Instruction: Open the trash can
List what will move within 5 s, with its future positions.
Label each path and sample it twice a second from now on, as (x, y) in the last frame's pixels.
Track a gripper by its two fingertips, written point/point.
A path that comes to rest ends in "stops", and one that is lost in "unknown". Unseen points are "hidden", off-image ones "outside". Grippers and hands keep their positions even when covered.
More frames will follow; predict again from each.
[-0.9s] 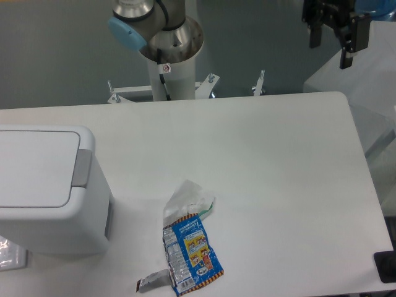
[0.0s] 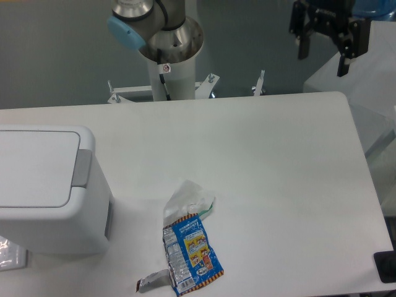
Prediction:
gripper: (344, 73)/(307, 57) (310, 90)/(264, 77) (225, 139)/(179, 124) (159, 161)/(109, 147) (136, 172)/(86, 159) (133, 176)/(85, 164) (133, 178)/(86, 166) (132, 180)/(85, 168) stops

